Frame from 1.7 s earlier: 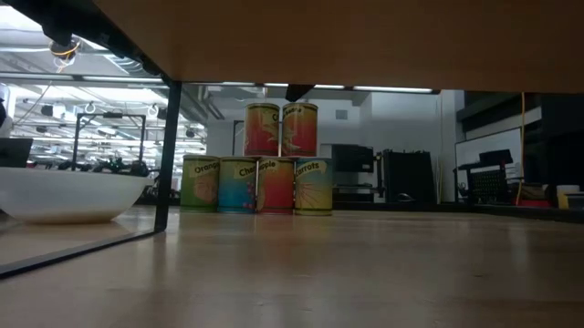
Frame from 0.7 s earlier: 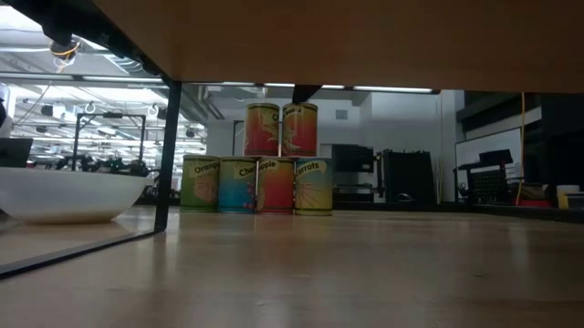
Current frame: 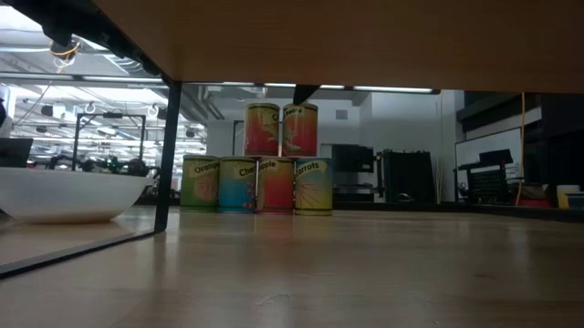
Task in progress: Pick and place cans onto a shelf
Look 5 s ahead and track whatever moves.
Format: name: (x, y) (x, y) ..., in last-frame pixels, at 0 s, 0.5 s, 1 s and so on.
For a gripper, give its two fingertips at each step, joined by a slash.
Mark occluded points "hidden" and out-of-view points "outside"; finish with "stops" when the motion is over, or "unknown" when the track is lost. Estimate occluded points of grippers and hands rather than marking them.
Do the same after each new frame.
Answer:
red and yellow corn can: (299, 130) (302, 115) (305, 101) hidden hidden hidden hidden hidden hidden hidden hidden
right gripper: (296, 105)/(297, 106) (298, 90)/(300, 91) (301, 75)/(303, 77) outside outside outside outside outside outside outside outside

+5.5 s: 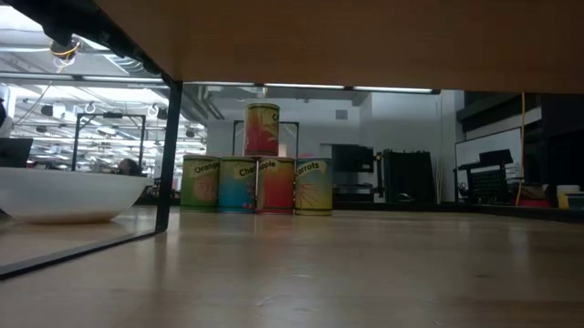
left gripper: outside outside outside outside outside outside (286, 98)/(278, 101) (283, 108)/(276, 110) (279, 110)/(275, 110) stops

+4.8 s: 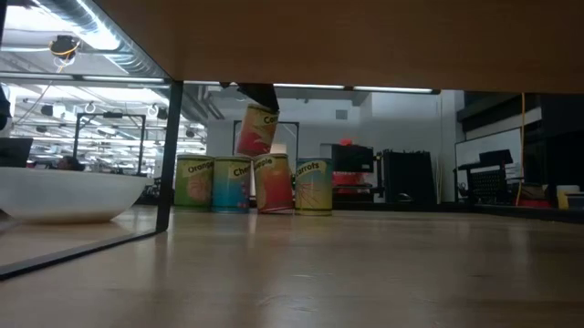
red and yellow corn can: (256, 130) (269, 108) (281, 85) hidden hidden hidden hidden hidden hidden hidden hidden

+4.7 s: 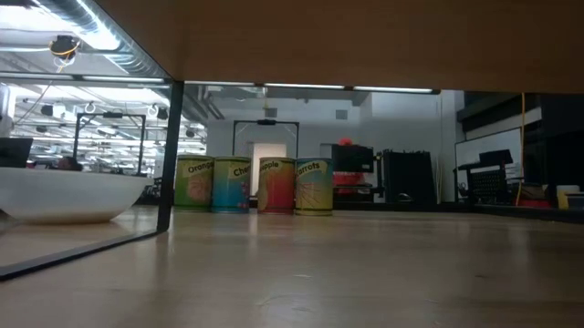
yellow and blue carrots can: (314, 187) (314, 187) (314, 187) (314, 187) (314, 187) (315, 184) (328, 172) (340, 160) (400, 97) hidden hidden
right gripper: outside outside outside (313, 128)/(315, 131) (310, 160)/(313, 161) (313, 158)/(315, 159) (325, 143)/(326, 145) (336, 128)/(338, 130) (395, 64)/(397, 66) outside outside

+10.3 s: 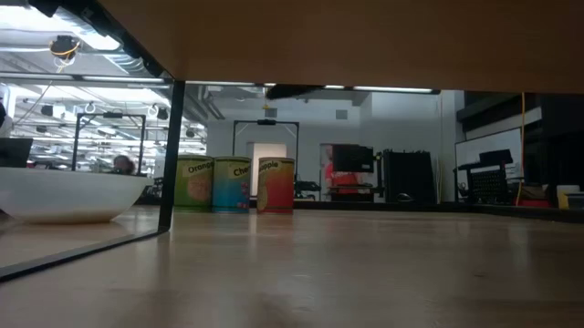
red pineapple can: (276, 186) (276, 186) (276, 186) (276, 186) (277, 186) (281, 186) (286, 186) (297, 160) (316, 100) hidden hidden
right gripper: (267, 95)/(270, 98) (260, 129)/(263, 133) (264, 152)/(267, 155) (266, 155)/(269, 157) (270, 159)/(273, 160) (273, 162)/(276, 163) (278, 161)/(280, 162) (289, 134)/(291, 135) (308, 73)/(310, 75) outside outside

